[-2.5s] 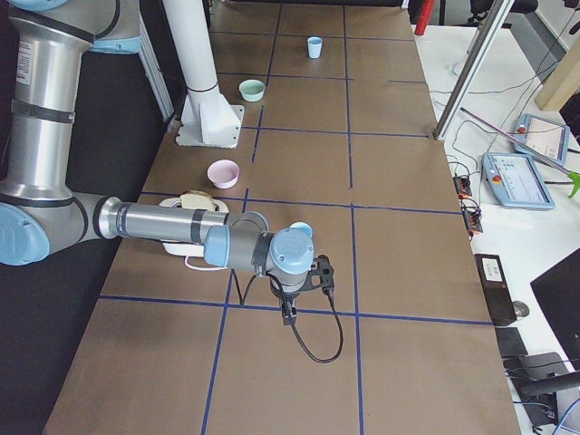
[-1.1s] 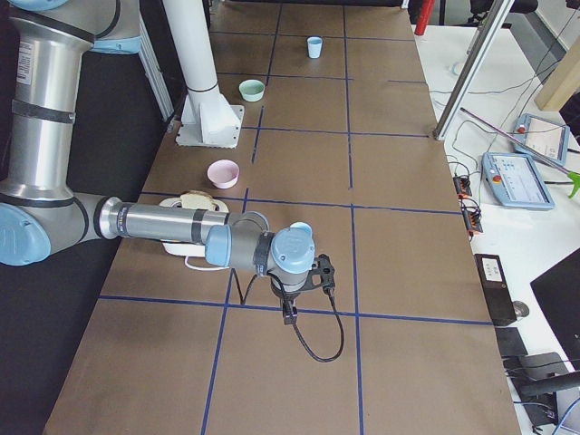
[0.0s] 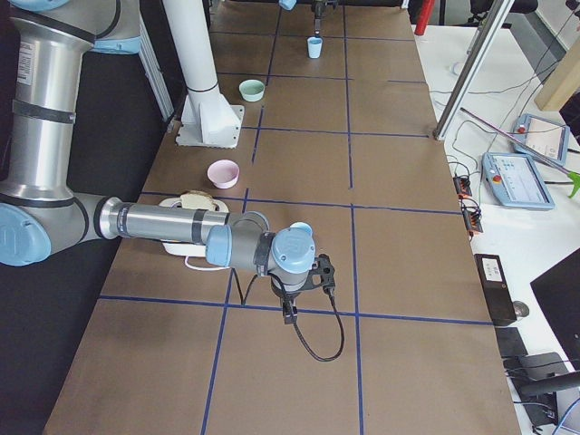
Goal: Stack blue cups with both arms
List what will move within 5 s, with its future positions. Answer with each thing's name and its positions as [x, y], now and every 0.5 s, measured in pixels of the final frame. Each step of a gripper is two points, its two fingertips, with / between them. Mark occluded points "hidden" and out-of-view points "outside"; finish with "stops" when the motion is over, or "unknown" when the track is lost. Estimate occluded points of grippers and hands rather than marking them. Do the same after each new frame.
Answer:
light blue cup: [314, 47] [314, 47] [314, 52] [313, 65] [313, 80] [321, 112] [323, 122] stops
robot's left gripper: [320, 28]/[319, 36] [316, 36]/[316, 41] [316, 41]/[316, 42] [319, 38]/[319, 38] [317, 76]/[317, 76] [327, 109]/[327, 109] [326, 114]/[326, 116] [325, 97]/[326, 108] [326, 55]/[323, 64] [335, 6]/[329, 15] outside
robot's right gripper: [282, 282]/[287, 314] [282, 282]/[287, 314] [282, 282]/[287, 314] [282, 281]/[287, 314] [282, 281]/[287, 314] [282, 281]/[288, 313] [283, 281]/[288, 313] [287, 278]/[293, 310] [293, 276]/[301, 307] [300, 270]/[308, 302] [311, 254]/[317, 284]

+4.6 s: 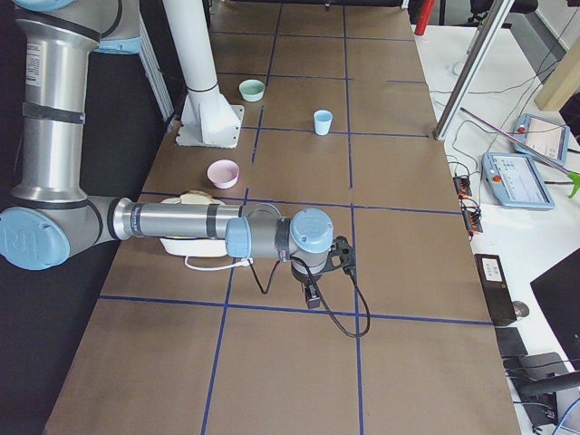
light blue cup: hidden hidden [300, 237] [300, 237] [300, 236] [302, 235] [303, 233] [305, 231] [310, 187] [315, 144] [320, 100]
robot's left gripper: outside/[329, 7] outside stops
robot's right gripper: [302, 269]/[310, 300] [312, 248]/[318, 277] [318, 223]/[321, 249] [312, 220]/[316, 244] [301, 229]/[305, 253] [299, 235]/[301, 258] [300, 245]/[301, 248] [306, 237]/[306, 238] [320, 192]/[320, 193] [322, 130]/[321, 131] [317, 103]/[317, 104]

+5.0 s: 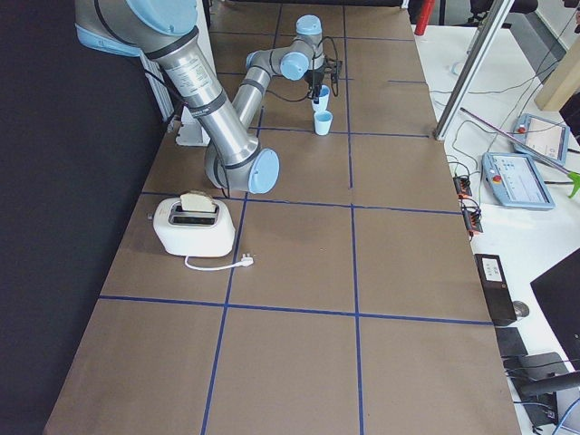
light blue cup: [320, 99] [321, 103] [322, 108] [322, 114] [323, 120] stops
robot's right gripper: [317, 103]/[317, 104] [322, 108]/[322, 109] [318, 110]/[318, 111] [320, 105]/[316, 115] [332, 117]/[329, 132] [338, 170]/[343, 190] [303, 242]/[311, 269] [280, 274]/[285, 305] stops

